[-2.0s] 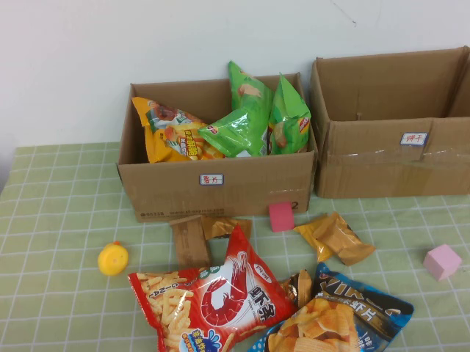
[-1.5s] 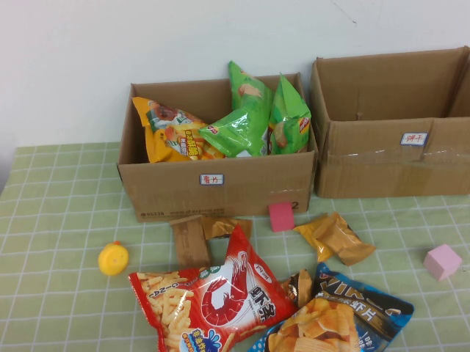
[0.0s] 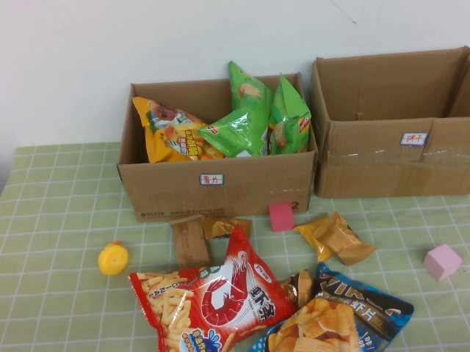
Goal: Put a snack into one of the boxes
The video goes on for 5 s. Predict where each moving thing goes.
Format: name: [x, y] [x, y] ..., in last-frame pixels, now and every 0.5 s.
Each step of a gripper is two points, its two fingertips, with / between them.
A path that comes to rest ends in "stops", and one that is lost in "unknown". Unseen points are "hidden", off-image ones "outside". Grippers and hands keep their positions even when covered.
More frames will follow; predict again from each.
red shrimp snack bag: [211, 298] [211, 298] [211, 298] [211, 298] [211, 299] [210, 298] [204, 272] [195, 180] [185, 87] [183, 90] [200, 107]
robot's left gripper: outside outside [66, 268]/[66, 268] [180, 260]/[209, 295] [207, 253]/[236, 290] [208, 279]/[233, 308] [209, 255]/[221, 271] [177, 32]/[197, 52] [179, 47]/[198, 56] [198, 85]/[217, 88] [209, 103]/[247, 113]

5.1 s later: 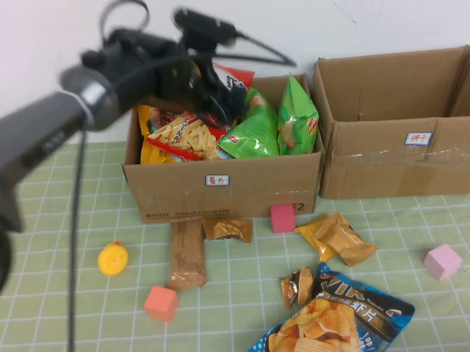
small brown and orange snack packet: [296, 287] [296, 287] [296, 287] hidden hidden [296, 290] [317, 229] [343, 152] [369, 75] hidden hidden
robot's left gripper: [202, 88]/[242, 100] [200, 94]/[209, 100] [291, 297]/[291, 298] [302, 287]/[321, 311] [281, 251]/[316, 266] [292, 267]/[321, 281] [294, 269]/[297, 270] [340, 110]/[343, 111] [374, 69]/[378, 70] [348, 84]/[377, 93] [323, 63]/[324, 64]

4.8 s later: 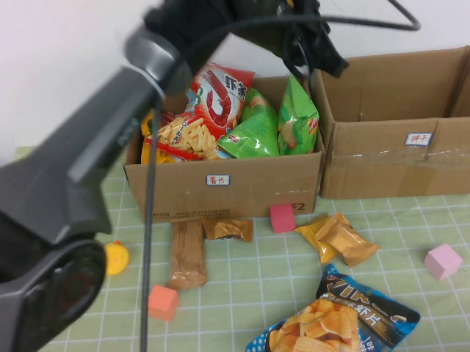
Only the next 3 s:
robot's left gripper: [329, 42]/[330, 43] [356, 64]/[356, 64] [264, 78]/[264, 79] [114, 100]/[114, 100] [11, 146]/[11, 146] outside outside

